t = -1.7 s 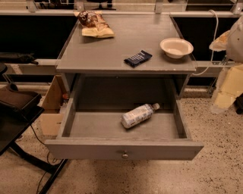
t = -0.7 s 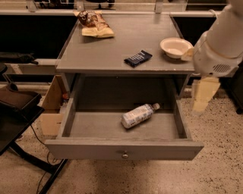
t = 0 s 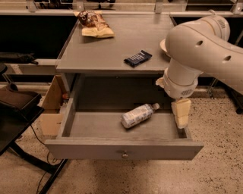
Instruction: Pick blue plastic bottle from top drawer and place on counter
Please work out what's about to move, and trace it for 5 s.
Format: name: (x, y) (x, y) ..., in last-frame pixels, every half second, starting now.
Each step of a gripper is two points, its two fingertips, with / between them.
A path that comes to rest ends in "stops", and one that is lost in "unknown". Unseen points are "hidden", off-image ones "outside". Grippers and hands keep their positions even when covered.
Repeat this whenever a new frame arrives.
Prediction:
clear plastic bottle with blue label: (139, 116) (139, 116) (139, 116) (139, 116) (139, 115) (139, 114) (143, 115) (148, 115) (142, 92) (131, 59) (124, 42)
robot gripper with yellow fingers: (181, 127)/(156, 83) (175, 126)/(148, 84) (164, 122)/(139, 87) (153, 120)/(130, 92) (147, 122)/(132, 100) (144, 123)/(135, 106) (147, 124)/(138, 107) (153, 124)/(142, 106) (150, 99)/(135, 82) (140, 63)/(124, 50) (134, 42)/(115, 34)

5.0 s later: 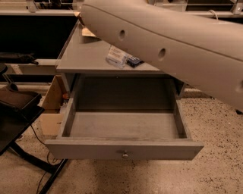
clear plastic bottle with blue label: (124, 42) (118, 38) (109, 34) (98, 29) (93, 27) (94, 26) (97, 26) (99, 25) (98, 25) (89, 34) (81, 42)
robot gripper with yellow fingers: (134, 42)/(115, 34) (129, 35)/(108, 30) (120, 29)/(99, 27) (108, 24)/(88, 23) (103, 22)/(83, 23) (103, 22)/(83, 25) (106, 21)/(85, 26) (107, 21)/(85, 27) (107, 20)/(85, 27) (112, 20)/(81, 29) (118, 20)/(78, 31)

